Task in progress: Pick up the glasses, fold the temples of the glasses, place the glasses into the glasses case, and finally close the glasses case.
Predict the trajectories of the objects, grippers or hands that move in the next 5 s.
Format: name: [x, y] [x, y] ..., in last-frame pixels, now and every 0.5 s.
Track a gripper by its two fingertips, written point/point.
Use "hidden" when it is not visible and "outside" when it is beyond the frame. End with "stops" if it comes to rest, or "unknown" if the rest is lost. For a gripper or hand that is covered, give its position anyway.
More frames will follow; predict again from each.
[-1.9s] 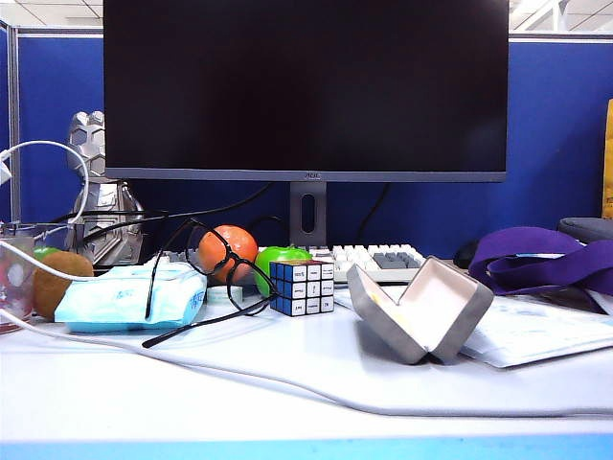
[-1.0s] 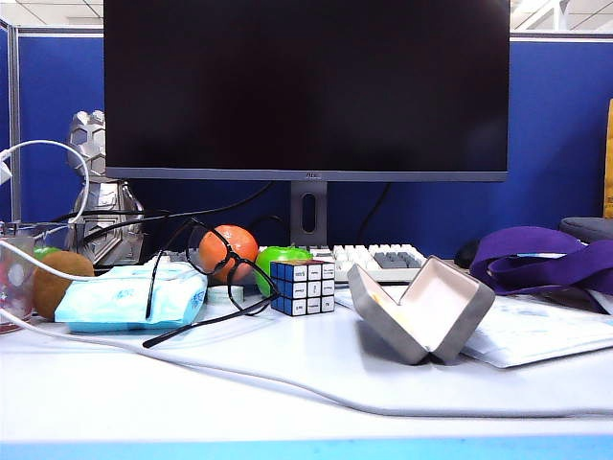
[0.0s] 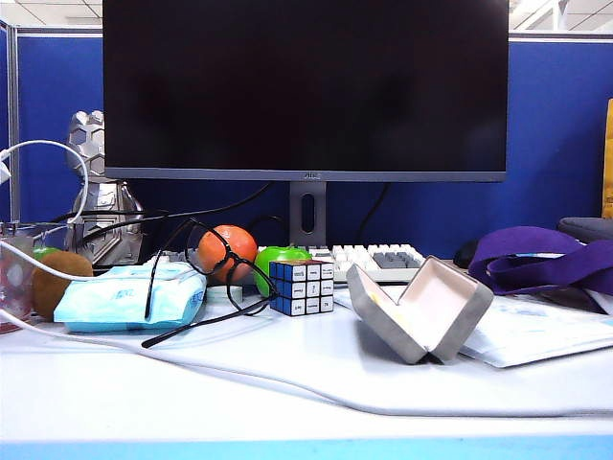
robot's right gripper: outside outside [448, 101]/[449, 101] [408, 202]/[444, 215] [421, 251]/[480, 260] [420, 277]/[479, 286] [370, 200]/[418, 213] [292, 181]/[327, 195] [388, 250]/[431, 247] [415, 266]/[464, 265] [422, 284]/[456, 290]

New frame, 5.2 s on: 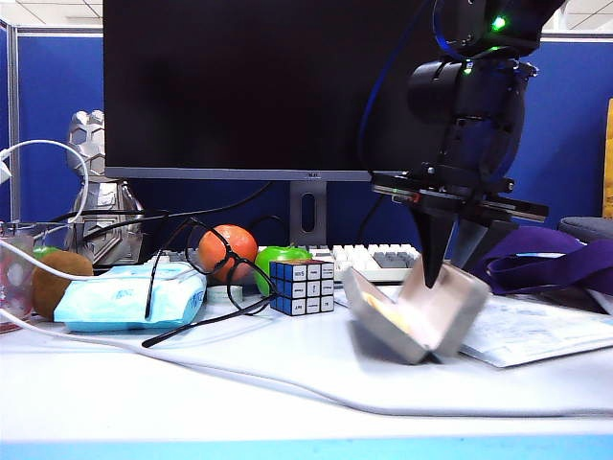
gray glasses case: [418, 311] [406, 310] [369, 298] [357, 303] [369, 320] [374, 323] stops
robot's right gripper: [429, 286]/[448, 289] [401, 278]/[418, 284] [361, 262]/[375, 270] [361, 270]/[375, 278] [362, 290]/[382, 299] [340, 261]/[398, 287] [317, 194]/[338, 202] [286, 177]/[304, 186] [241, 207]/[266, 212] [237, 227]/[266, 227] [222, 223]/[248, 222]

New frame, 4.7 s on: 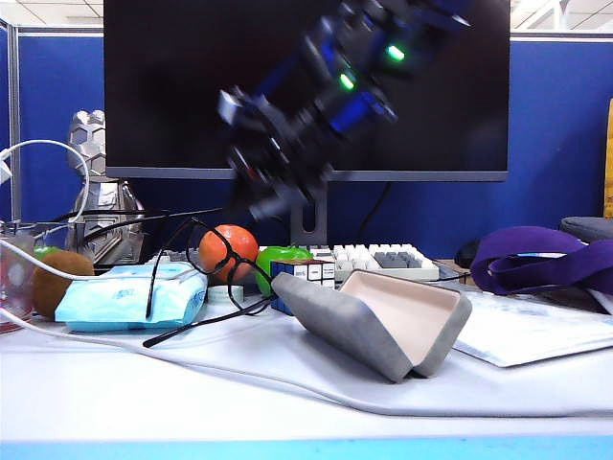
black-framed glasses: [213, 276] [213, 276] [213, 276] [213, 276] [216, 277] [214, 225] [209, 115] hidden hidden hidden hidden
robot's right gripper: [222, 214]/[251, 214] [223, 247]/[250, 245] [219, 261]/[241, 258] [221, 264]/[242, 261] [224, 271]/[239, 268] [227, 263]/[230, 263] [238, 110]/[241, 111] outside outside outside outside

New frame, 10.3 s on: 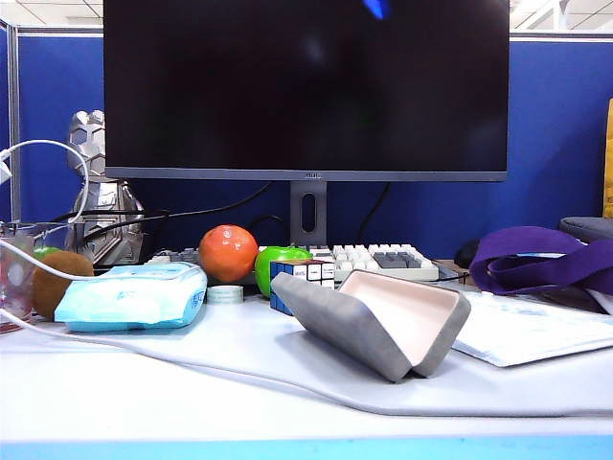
black-framed glasses: hidden [331, 111] [355, 203] [368, 264] [367, 275] [369, 283] [363, 288] [356, 294] [359, 292] [377, 282] [382, 292]
robot's right gripper: outside [344, 102]/[348, 106] [360, 196]/[364, 199] [362, 270]/[367, 273] [337, 257]/[341, 261] [364, 278]/[369, 280] [337, 269]/[342, 272] [340, 292]/[345, 295] [338, 280]/[343, 283] [373, 274]/[378, 276] [376, 291]/[381, 294]

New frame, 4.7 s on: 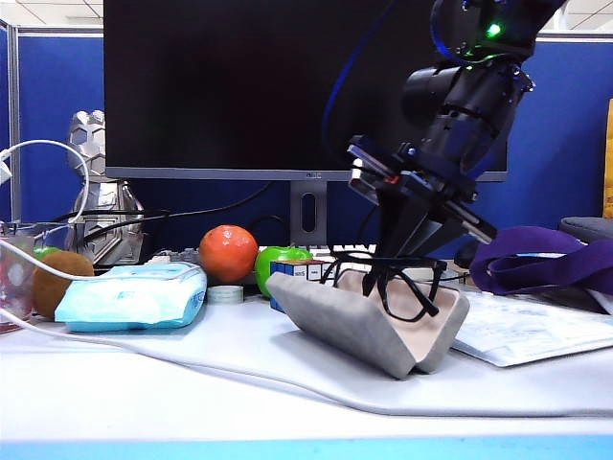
black-framed glasses: [384, 283] [380, 297] [376, 305] [379, 304] [385, 303] [383, 300] [370, 312] [365, 316] stops
robot's left gripper: outside outside outside outside outside outside outside outside outside [254, 141]/[254, 141] [263, 205]/[263, 205]
robot's right gripper: [376, 275]/[380, 278] [369, 292]/[373, 295] [362, 299]/[366, 302] [367, 300]/[371, 303] [376, 294]/[380, 297] [371, 291]/[376, 295] [358, 283]/[389, 305] [378, 241]/[403, 255] [392, 252]/[417, 259] [396, 259]/[419, 264] [352, 258]/[373, 272]

